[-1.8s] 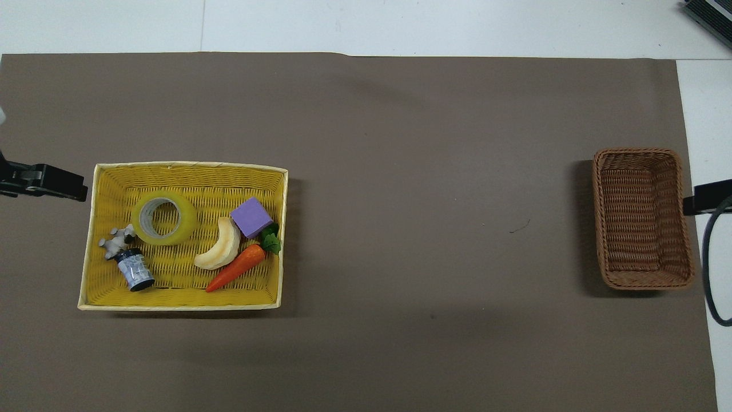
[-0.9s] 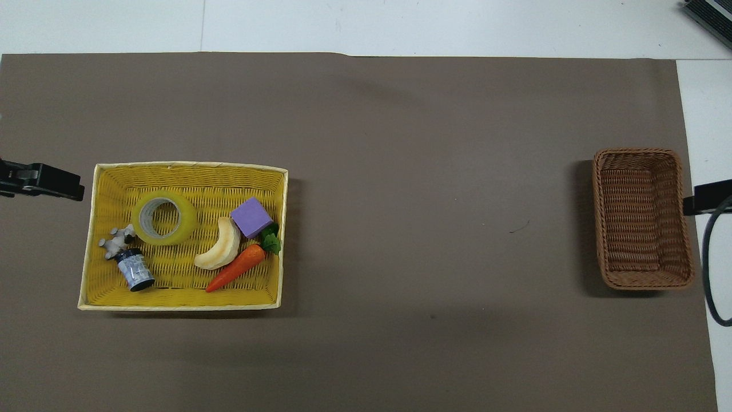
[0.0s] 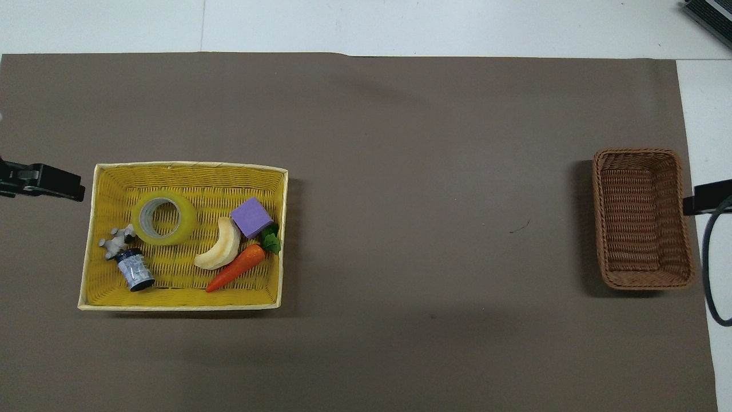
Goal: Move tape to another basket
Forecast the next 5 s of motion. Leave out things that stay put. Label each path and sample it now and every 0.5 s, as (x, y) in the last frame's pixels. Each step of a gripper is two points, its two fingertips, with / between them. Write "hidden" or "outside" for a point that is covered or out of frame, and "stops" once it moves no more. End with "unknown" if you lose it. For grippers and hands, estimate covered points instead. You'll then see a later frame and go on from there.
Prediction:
yellow tape roll: (165, 217) (165, 217) (165, 217) (165, 217) (165, 217) (165, 217) (165, 217) (168, 212) (165, 209) (150, 193) (212, 189)
robot's left gripper: (77, 193)/(12, 190) (78, 194)/(14, 191) (78, 194)/(14, 191) (84, 195)/(21, 192) (101, 193)/(47, 192) (134, 199)/(87, 196) (156, 200)/(114, 198) (157, 207)/(135, 206) (151, 209)/(141, 209) (130, 194)/(119, 194) (179, 183)/(168, 186)
robot's right gripper: outside/(690, 206) outside/(690, 206) outside/(690, 206) outside/(690, 206) outside/(690, 206) outside/(690, 206) outside/(691, 205) outside/(689, 197) outside/(689, 197) outside/(669, 202) (664, 200)/(601, 202)

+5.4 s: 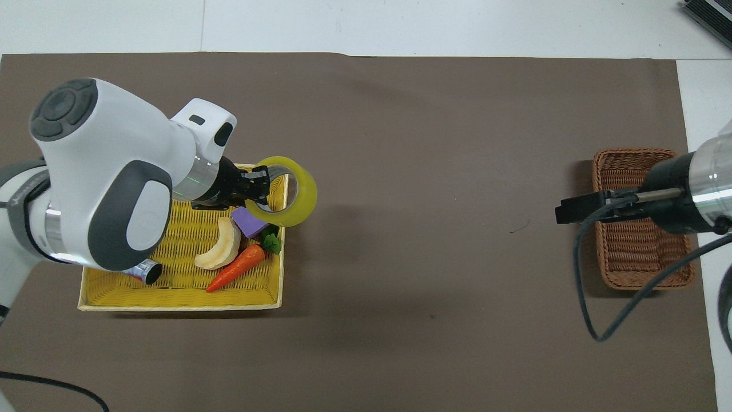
yellow tape roll: (281, 191) (357, 195) (386, 191) (396, 198) (407, 205) (407, 199) (417, 192) (478, 183) (563, 185) (634, 194) (668, 192)
robot's left gripper: (261, 198)/(251, 201) (343, 205)/(333, 211) (368, 202)/(359, 209) (377, 210)/(367, 216) (387, 215)/(377, 222) (387, 209)/(377, 215) (400, 191)/(365, 214) (328, 177)/(284, 206) (233, 161)/(186, 180) (117, 166)/(61, 172) (82, 184)/(16, 182)
robot's right gripper: (620, 210)/(561, 214) (508, 199)/(464, 194) (464, 205)/(423, 200) (464, 191)/(430, 176) (443, 193)/(408, 177) (436, 189)/(412, 179) (440, 190)/(418, 182) (508, 180)/(490, 175) (588, 181)/(570, 179) (668, 195)/(649, 201) (700, 180)/(680, 196)

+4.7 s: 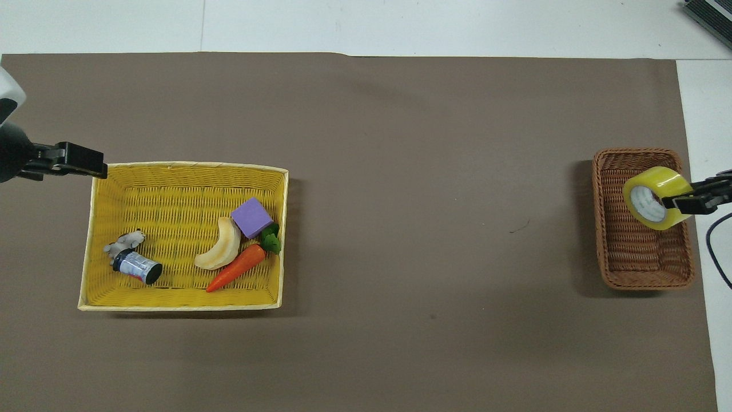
yellow tape roll: (659, 198) (673, 189) (665, 190) (657, 191) (656, 193) (657, 195) (657, 195) hidden (657, 195) stops
robot's left gripper: (100, 171)/(39, 173) (81, 186)/(15, 182) stops
robot's right gripper: (687, 189)/(667, 201) (702, 178)/(682, 196) (687, 180)/(669, 199) (681, 185)/(662, 205) (687, 186)/(658, 219) (693, 176)/(657, 205) (662, 171)/(617, 191) (640, 189)/(588, 195) (697, 196)/(633, 195) outside/(673, 220) outside/(668, 225)

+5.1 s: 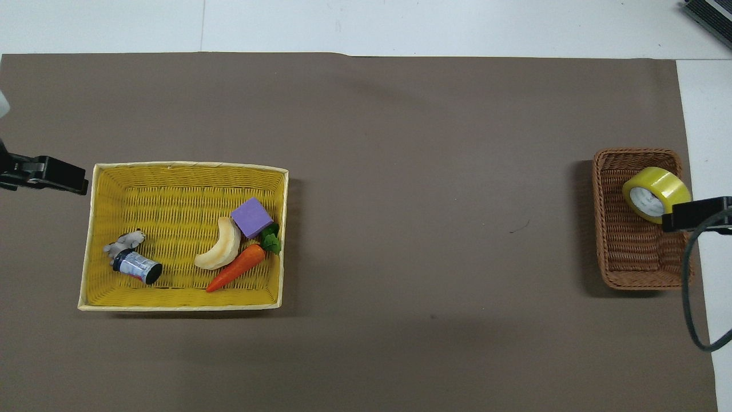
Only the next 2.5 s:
robot's right gripper: outside/(668, 223) outside/(669, 223) outside/(672, 219) outside/(676, 208) outside/(673, 211) unknown

